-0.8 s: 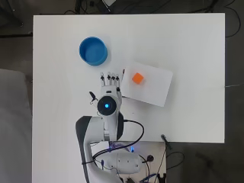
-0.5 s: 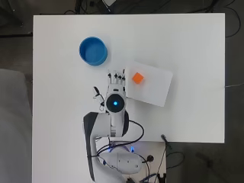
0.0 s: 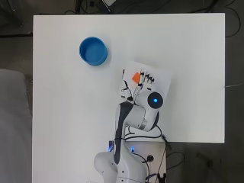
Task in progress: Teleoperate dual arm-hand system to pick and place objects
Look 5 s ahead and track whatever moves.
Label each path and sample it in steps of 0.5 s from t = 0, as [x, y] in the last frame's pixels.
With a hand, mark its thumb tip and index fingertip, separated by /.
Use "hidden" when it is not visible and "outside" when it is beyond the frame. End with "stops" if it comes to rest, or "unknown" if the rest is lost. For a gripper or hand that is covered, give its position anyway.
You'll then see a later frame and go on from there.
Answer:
orange cube: [138, 78] [137, 78] [136, 79] [136, 79] [136, 79] hidden [134, 83] [134, 83] [130, 89] [105, 76] [84, 60]
five-fingered robot hand: [125, 81]/[142, 70] [125, 78]/[140, 69] [126, 78]/[142, 70] [120, 84]/[134, 73] [120, 81]/[133, 68] [118, 81]/[130, 70] [121, 85]/[134, 76] [123, 85]/[136, 76] [121, 87]/[130, 80] [98, 75]/[103, 67] [78, 61]/[82, 51]

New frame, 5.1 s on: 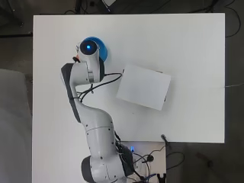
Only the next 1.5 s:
five-fingered robot hand: [75, 58]/[78, 48] [77, 54]/[81, 42] [80, 50]/[85, 37] [82, 47]/[87, 32]

